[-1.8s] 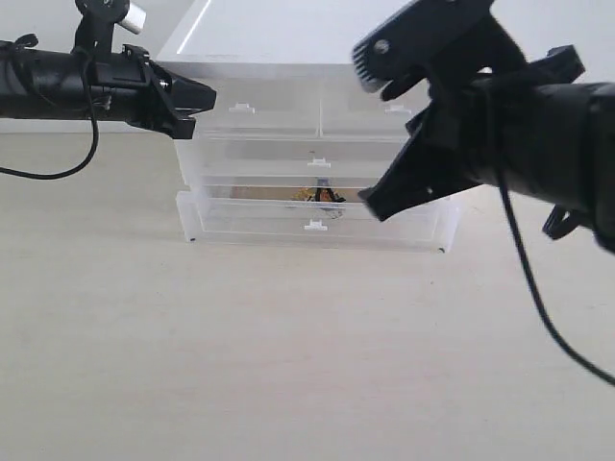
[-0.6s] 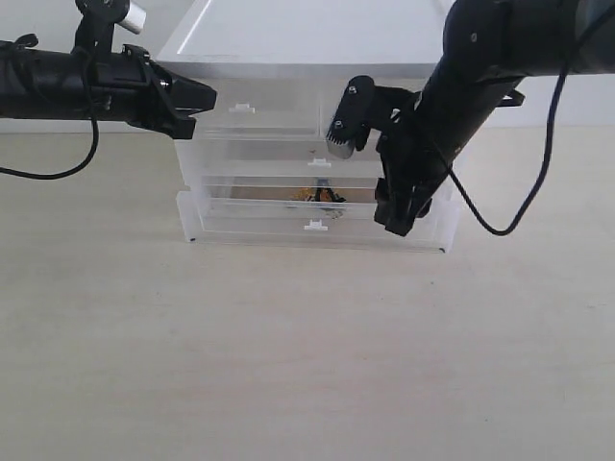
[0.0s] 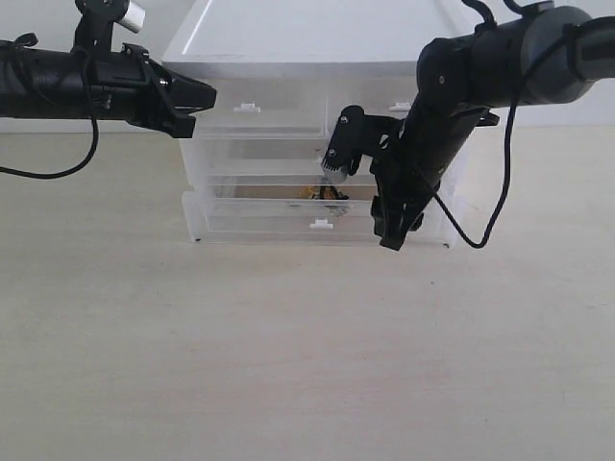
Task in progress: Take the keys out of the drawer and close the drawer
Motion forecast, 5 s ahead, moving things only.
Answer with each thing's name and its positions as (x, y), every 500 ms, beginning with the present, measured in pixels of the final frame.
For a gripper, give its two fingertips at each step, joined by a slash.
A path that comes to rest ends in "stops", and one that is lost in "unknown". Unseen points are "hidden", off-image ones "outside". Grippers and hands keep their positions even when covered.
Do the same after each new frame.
keychain with gold rings and black loop: (325, 195) (327, 196) (323, 201) (314, 209) (318, 221) (321, 233) (322, 240) stops
wide clear plastic drawer: (323, 207) (325, 209) (322, 215) (312, 223) (316, 234) (320, 245) (321, 252) stops
robot's right gripper: (381, 234)/(389, 203) (386, 222)/(389, 211) (390, 225)/(392, 218) (378, 237)/(379, 232) (391, 247)/(392, 242) (402, 268)/(403, 263) (397, 281)/(408, 252) (375, 225)/(397, 198) (294, 182)/(341, 175) (282, 211)/(328, 211) (299, 246)/(343, 241)

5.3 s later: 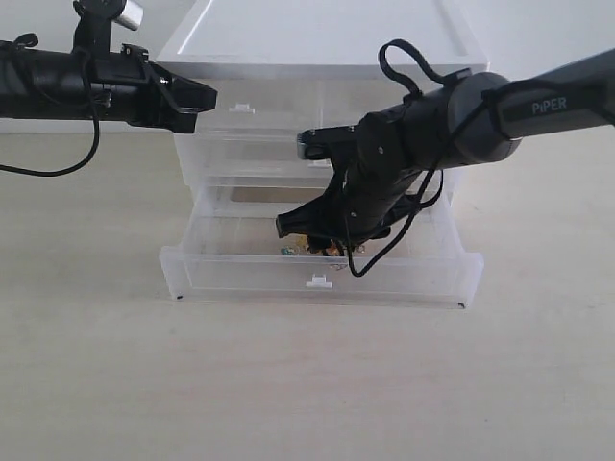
keychain with gold rings and black loop: (322, 243) (323, 247) (312, 219) (265, 244) (303, 315) (305, 374) (303, 384) stops
wide clear plastic drawer: (321, 254) (321, 254) (321, 254) (321, 254) (321, 254) (321, 254) (321, 254) (319, 251) (316, 248) (315, 241) (321, 216)
robot's left gripper: (212, 98)/(214, 99) (212, 98)/(214, 99) (212, 98)/(214, 99) (212, 98)/(214, 99) (212, 98)/(214, 99) (213, 98)/(215, 99) (210, 95)/(212, 96) (181, 256)/(183, 257) (205, 326)/(208, 327) (224, 263)/(226, 263) (244, 226)/(246, 227)
robot's right gripper: (313, 249)/(349, 243) (342, 249)/(345, 248) (327, 198)/(330, 197) (298, 218)/(301, 216) (328, 298)/(331, 295) (370, 302)/(384, 291) (416, 273)/(416, 273) (443, 326)/(443, 326) (433, 311)/(433, 311) (413, 277)/(413, 277) (418, 225)/(418, 225)

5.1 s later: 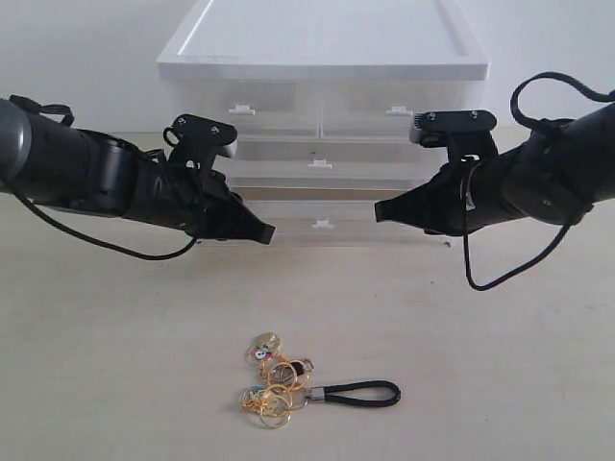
wide clear plastic drawer: (322, 211) (322, 198) stops
robot's left gripper: (245, 220)/(248, 221) (248, 197)/(250, 199) (264, 227)/(266, 228) (229, 205)/(232, 207) (205, 173)/(209, 175) stops
robot's right gripper: (416, 219)/(416, 219) (408, 202)/(408, 202) (398, 218)/(398, 218) (414, 232)/(414, 232) (433, 220)/(433, 220) (591, 160)/(591, 160) outside outside outside outside outside

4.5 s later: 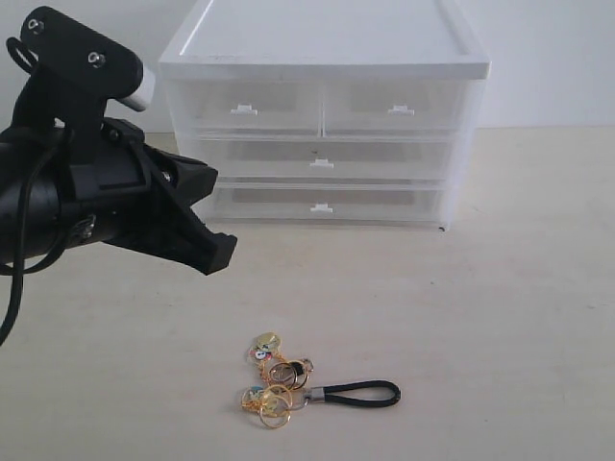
robot's left gripper: (205, 173)/(209, 175) (205, 173)/(209, 175) (205, 173)/(209, 175) (191, 163)/(195, 165) outside outside outside outside outside outside outside

